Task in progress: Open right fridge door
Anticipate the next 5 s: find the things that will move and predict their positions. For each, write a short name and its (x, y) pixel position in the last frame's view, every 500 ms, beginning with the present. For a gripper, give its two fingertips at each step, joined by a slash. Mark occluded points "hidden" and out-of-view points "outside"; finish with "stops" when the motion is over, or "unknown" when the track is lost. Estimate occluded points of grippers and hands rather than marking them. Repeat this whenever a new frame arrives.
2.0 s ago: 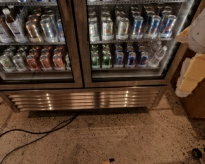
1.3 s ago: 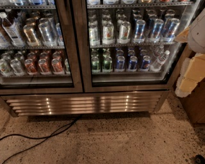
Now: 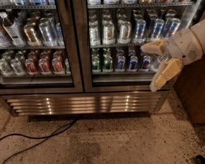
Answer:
robot gripper with yellow fingers: (141, 48)/(153, 90) (141, 49)/(153, 90) (137, 47)/(151, 89) (132, 46)/(152, 88) (131, 45)/(150, 88) (132, 45)/(146, 89) (133, 45)/(143, 89) (130, 44)/(145, 88) (127, 43)/(146, 86) (127, 38)/(147, 82) (127, 25)/(148, 70)

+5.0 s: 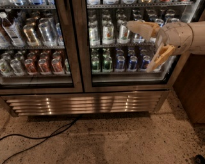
steel-framed glass fridge door: (133, 44) (153, 49) (153, 49) (155, 51) (163, 57) (165, 61) (165, 61) (165, 61) (170, 61) (175, 61) (175, 61)
robot gripper with yellow fingers: (127, 25)/(148, 70) (127, 25)/(148, 71) (132, 24)/(147, 71) (136, 24)/(146, 71) (135, 24)/(146, 71) (136, 24)/(147, 70) (135, 24)/(146, 70) (134, 21)/(144, 66) (133, 15)/(139, 54) (133, 10)/(136, 45) (133, 10)/(130, 38)

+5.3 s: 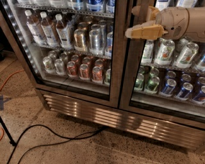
steel-framed glass fridge door: (175, 61) (174, 60) (173, 59) (156, 54) (118, 48) (97, 49) (90, 50) (90, 50) (91, 50) (91, 50) (98, 52)
robot gripper with yellow fingers: (133, 11)/(127, 33) (128, 14)/(127, 27) (125, 20)/(125, 24) (125, 21)/(125, 24) (124, 22)/(124, 25) (125, 22)/(125, 25) (122, 28)/(122, 31) (119, 46)/(119, 49) (117, 65)/(117, 68) (117, 74)/(117, 77) (118, 83)/(118, 86)

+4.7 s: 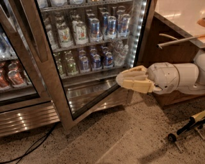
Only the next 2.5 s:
steel-framed glass fridge door: (91, 51) (101, 52) (111, 53) (148, 59) (173, 60) (167, 56)
robot gripper with yellow fingers: (117, 78)/(117, 81) (119, 85)/(119, 89) (121, 93)/(121, 97) (122, 98)/(122, 103) stops

